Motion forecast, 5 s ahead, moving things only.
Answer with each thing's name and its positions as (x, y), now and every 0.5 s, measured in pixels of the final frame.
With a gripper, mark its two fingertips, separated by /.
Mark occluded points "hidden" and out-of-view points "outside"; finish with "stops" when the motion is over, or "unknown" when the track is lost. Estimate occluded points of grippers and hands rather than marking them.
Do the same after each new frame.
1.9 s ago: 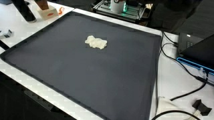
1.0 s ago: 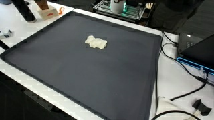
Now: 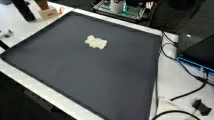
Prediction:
white dough scraper: hidden hidden hidden hidden hidden hidden hidden hidden hidden (93, 19) (90, 23)
gripper: outside outside outside outside outside outside outside (98, 5)/(98, 5) (100, 11)/(100, 11) (96, 23)/(96, 22) (94, 29)/(94, 29)

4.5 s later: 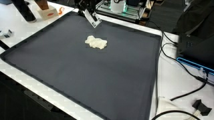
white dough scraper: (93, 18) (90, 23) (88, 27) (85, 30) (85, 30) (88, 28) (89, 24) (89, 17) (91, 11) (91, 8) (87, 11)
gripper: (96, 22)/(97, 22) (94, 29)/(94, 28) (91, 32)/(92, 32) (87, 33)/(88, 33) (88, 34)/(88, 34) (90, 32)/(90, 31) (91, 27)/(91, 27) (90, 21)/(90, 21) (91, 15)/(92, 15) (92, 11)/(92, 11) (88, 13)/(89, 13)

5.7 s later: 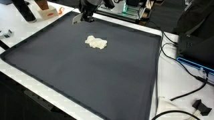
white dough scraper: (79, 18) (80, 21) (81, 24) (81, 27) (82, 30) (83, 32) (87, 31) (92, 28) (96, 20) (98, 13) (98, 10)
gripper: (81, 20)/(81, 20) (80, 23)/(80, 23) (82, 26)/(82, 26) (83, 28)/(83, 29) (83, 31)/(83, 31) (84, 33)/(84, 33) (85, 32)/(86, 32) (92, 30)/(93, 30) (97, 23)/(98, 23) (99, 16)/(99, 16) (99, 13)/(99, 13)

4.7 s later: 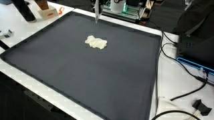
white dough scraper: (98, 10) (98, 10) (94, 15) (90, 24) (88, 30) (87, 33) stops
gripper: (99, 13)/(99, 14) (99, 13)/(99, 13) (96, 17)/(96, 17) (90, 28)/(90, 28) (89, 34)/(90, 34) (89, 36)/(89, 36) (87, 37)/(87, 37) stops

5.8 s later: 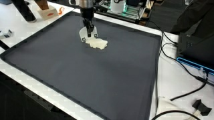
white dough scraper: (88, 34) (90, 33) (92, 32) (92, 32) (92, 31) (91, 29) (91, 27) (92, 23) (93, 17) (95, 11) (94, 6)
gripper: (89, 37)/(90, 37) (91, 36)/(91, 36) (93, 35)/(93, 35) (93, 35)/(93, 35) (93, 34)/(93, 34) (92, 32)/(92, 32) (91, 31)/(91, 31) (90, 27)/(91, 27) (93, 23)/(93, 23) (95, 16)/(96, 16) (94, 10)/(95, 10)

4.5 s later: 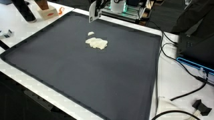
white dough scraper: (95, 11) (94, 6) (96, 8) (109, 14) (106, 9) (102, 11) (98, 16) (93, 21) (90, 21) (90, 22) (89, 24)
gripper: (95, 16)/(96, 17) (94, 10)/(95, 11) (96, 13)/(97, 13) (111, 19)/(111, 19) (108, 14)/(109, 14) (106, 17)/(107, 16) (102, 23)/(102, 23) (97, 24)/(97, 24) (93, 25)/(93, 25) (93, 26)/(93, 26) (92, 29)/(92, 28)

